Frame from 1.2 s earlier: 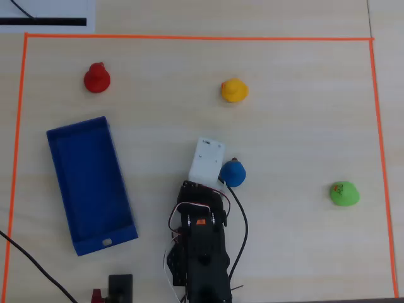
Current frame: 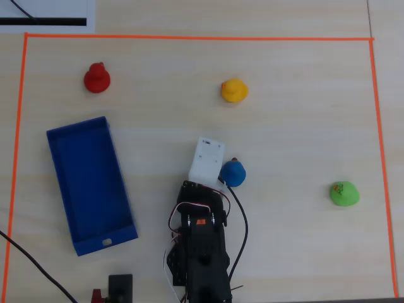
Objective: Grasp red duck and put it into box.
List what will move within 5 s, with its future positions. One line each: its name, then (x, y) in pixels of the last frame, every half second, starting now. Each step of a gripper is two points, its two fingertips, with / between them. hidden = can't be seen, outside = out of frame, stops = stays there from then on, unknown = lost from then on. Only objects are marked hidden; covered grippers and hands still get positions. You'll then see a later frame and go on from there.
gripper: (197, 187)/(197, 187) (197, 187)/(197, 187) (197, 187)/(197, 187) (196, 187)/(196, 187) (199, 187)/(199, 187) (202, 131)/(169, 116) (147, 93)/(111, 73) (120, 93)/(86, 75) (115, 84)/(81, 67) (111, 79)/(79, 63) (108, 73)/(97, 68)

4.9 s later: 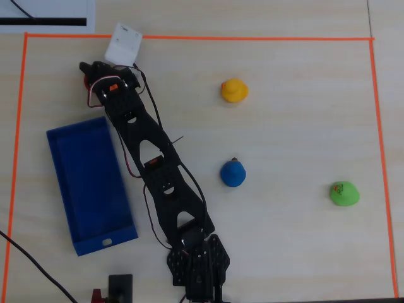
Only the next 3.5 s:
red rubber duck: (97, 78) (112, 77) hidden hidden (96, 201) (100, 218) stops
gripper: (110, 76)/(86, 65) (123, 71)/(118, 68) (111, 149)/(106, 147) (84, 189)/(78, 188) (106, 151)/(99, 149) (178, 131)/(178, 131) (208, 162)/(208, 162) (205, 180)/(205, 180)

